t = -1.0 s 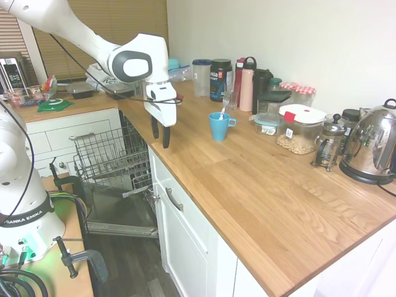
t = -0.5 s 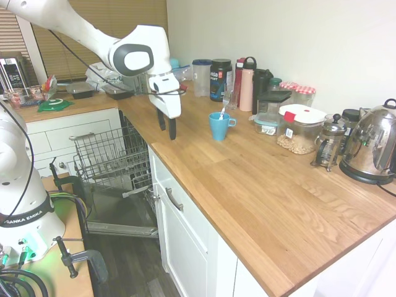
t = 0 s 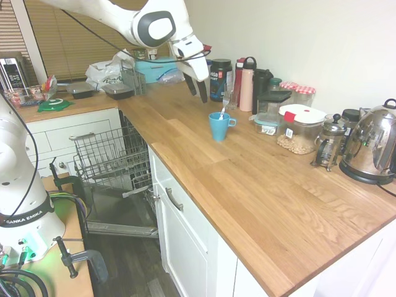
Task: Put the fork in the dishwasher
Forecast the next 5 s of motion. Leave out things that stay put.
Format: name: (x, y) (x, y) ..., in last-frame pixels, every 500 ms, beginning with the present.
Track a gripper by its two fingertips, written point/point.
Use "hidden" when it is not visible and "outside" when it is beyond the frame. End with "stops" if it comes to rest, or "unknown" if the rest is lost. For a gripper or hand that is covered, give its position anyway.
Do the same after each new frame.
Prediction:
white-handled fork: (223, 113) (223, 113) (223, 113) (223, 113) (223, 113) (224, 111) (225, 103) (210, 67) (146, 53) (123, 84) (114, 106)
gripper: (211, 101)/(202, 94) (228, 100)/(219, 94) (234, 101)/(225, 96) (237, 105)/(232, 102) (234, 104)/(232, 103) (235, 105)/(235, 105) (237, 89)/(237, 89) (211, 41)/(211, 41) (148, 41)/(148, 41) (128, 71)/(128, 71) (117, 99)/(117, 99)

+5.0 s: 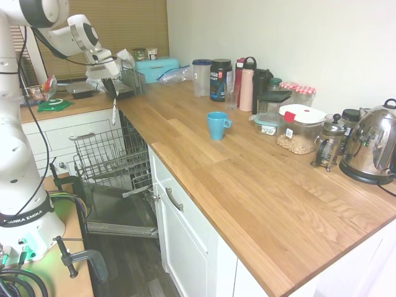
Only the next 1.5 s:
white-handled fork: (114, 106) (107, 120) (102, 135) (101, 152)
gripper: (117, 99)/(117, 99) (112, 112)/(112, 112) (108, 125)/(108, 125) (110, 130)/(109, 129)

